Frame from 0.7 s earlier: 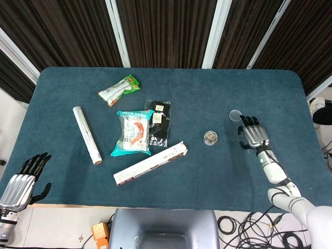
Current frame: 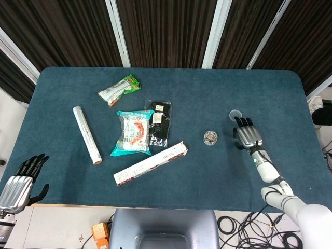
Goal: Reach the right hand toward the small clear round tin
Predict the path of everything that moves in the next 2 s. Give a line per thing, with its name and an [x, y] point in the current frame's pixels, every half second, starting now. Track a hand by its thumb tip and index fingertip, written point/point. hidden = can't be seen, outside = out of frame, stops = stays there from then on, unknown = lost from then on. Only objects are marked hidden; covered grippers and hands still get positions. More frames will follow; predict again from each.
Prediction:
right five-fingered robot hand: [236, 143]/[235, 137] [236, 141]/[237, 138] [230, 138]/[231, 136] [217, 135]/[218, 133] [215, 136]/[214, 132]

